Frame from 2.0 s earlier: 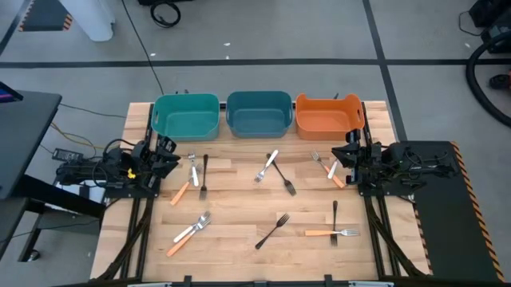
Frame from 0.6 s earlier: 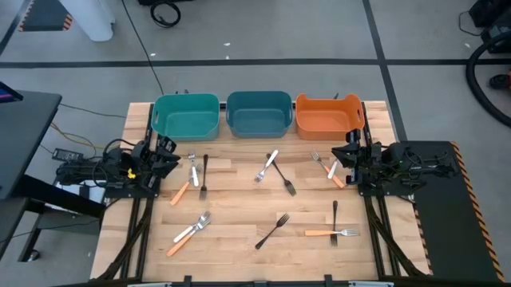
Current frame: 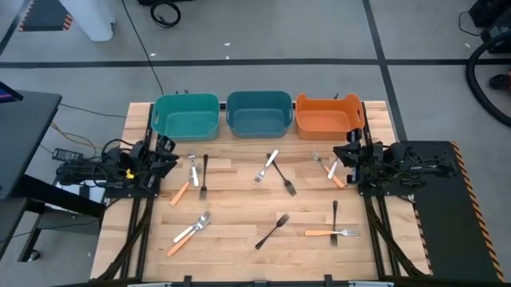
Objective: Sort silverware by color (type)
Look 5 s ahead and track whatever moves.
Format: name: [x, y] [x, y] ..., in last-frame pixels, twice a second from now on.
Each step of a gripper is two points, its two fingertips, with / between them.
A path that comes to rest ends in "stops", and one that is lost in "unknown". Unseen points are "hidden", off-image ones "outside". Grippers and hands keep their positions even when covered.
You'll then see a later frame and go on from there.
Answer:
robot's left gripper: [179, 157]/[177, 161] [179, 157]/[177, 161] [176, 156]/[175, 161] [177, 150]/[175, 154] [177, 149]/[176, 154] [179, 150]/[178, 155] [184, 153]/[183, 157] [186, 154]/[185, 158] [182, 146]/[181, 150] [173, 134]/[173, 138] [179, 143]/[178, 148]
robot's right gripper: [334, 149]/[334, 147] [335, 148]/[335, 146] [334, 149]/[333, 147] [333, 140]/[334, 138] [333, 138]/[334, 135] [328, 137]/[332, 130] [331, 123]/[336, 118] [325, 133]/[330, 131] [331, 153]/[338, 152] [333, 157]/[340, 157] [337, 159]/[345, 159]

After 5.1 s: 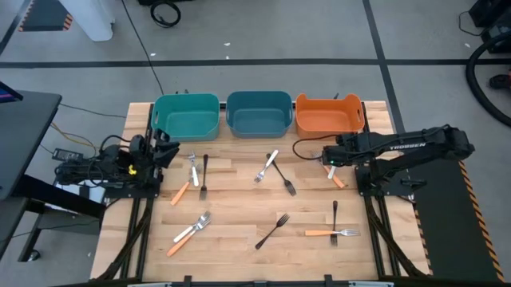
black fork: [282, 175] [282, 175] [282, 175] [282, 175] [282, 175] [282, 175] [282, 175] [282, 175] [289, 172] [294, 170] [299, 167]
robot's right gripper: [337, 159]/[345, 159] [333, 161]/[340, 161] [323, 164]/[329, 160] [294, 172]/[299, 169] [278, 172]/[283, 169] [279, 175]/[284, 172] [280, 177]/[285, 173] [283, 176]/[288, 171] [292, 169]/[295, 166] [295, 169]/[296, 168] [301, 168]/[301, 168]

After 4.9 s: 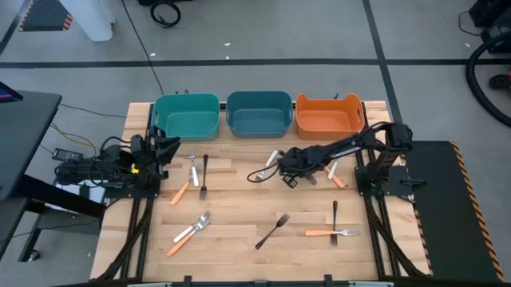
black fork: [299, 168] [299, 163] [284, 137] [272, 117] [265, 116] [264, 121] stops
robot's left gripper: [179, 138]/[180, 142] [181, 138]/[182, 143] [180, 133]/[181, 137] [179, 131]/[180, 135] [183, 133]/[184, 136] [185, 134]/[186, 138] [186, 135]/[187, 139] [186, 135]/[187, 139] [186, 135]/[187, 139] [186, 135]/[187, 139] [192, 138]/[193, 143]
robot's right gripper: [299, 169]/[299, 168] [301, 165]/[301, 165] [282, 134]/[282, 134] [264, 106]/[264, 106] [263, 110]/[264, 106] [267, 102]/[270, 97] [290, 116]/[293, 112] [307, 147]/[311, 145] [318, 170]/[322, 167] [313, 172]/[317, 170] [298, 172]/[301, 169]

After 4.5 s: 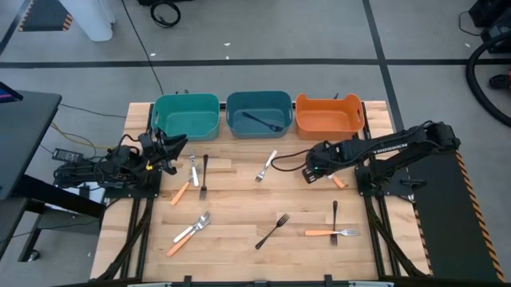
orange-handled fork: [328, 171] [328, 171] [328, 171] [328, 171] [328, 171] [328, 171] [327, 170] [323, 167] [307, 155] [315, 137] [322, 119]
robot's left gripper: [186, 135]/[187, 139] [192, 138]/[193, 143] stops
robot's right gripper: [313, 172]/[317, 170] [298, 172]/[301, 169] [301, 166]/[304, 163] [307, 166]/[311, 162] [318, 167]/[324, 162] [321, 167]/[327, 163] [322, 166]/[324, 164] [314, 162]/[315, 161] [300, 148]/[300, 148] [314, 109]/[314, 107] [324, 104]/[327, 101]

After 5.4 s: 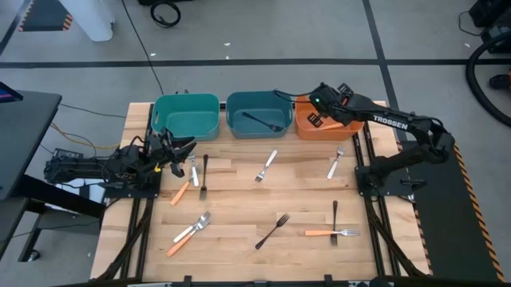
robot's left gripper: [194, 137]/[196, 142] [198, 143]/[199, 147] [201, 142]/[204, 145] [191, 157]/[195, 158] [190, 164]/[195, 165] [194, 163]/[199, 163] [196, 165]/[201, 165] [192, 168]/[197, 167] [189, 161]/[194, 159] [193, 163]/[198, 162] [191, 166]/[194, 165]
robot's right gripper: [322, 104]/[326, 101] [311, 114]/[315, 110] [308, 114]/[311, 110] [308, 119]/[311, 115] [312, 123]/[316, 119] [310, 121]/[314, 117] [313, 126]/[317, 122] [304, 126]/[307, 123] [302, 125]/[305, 121] stops

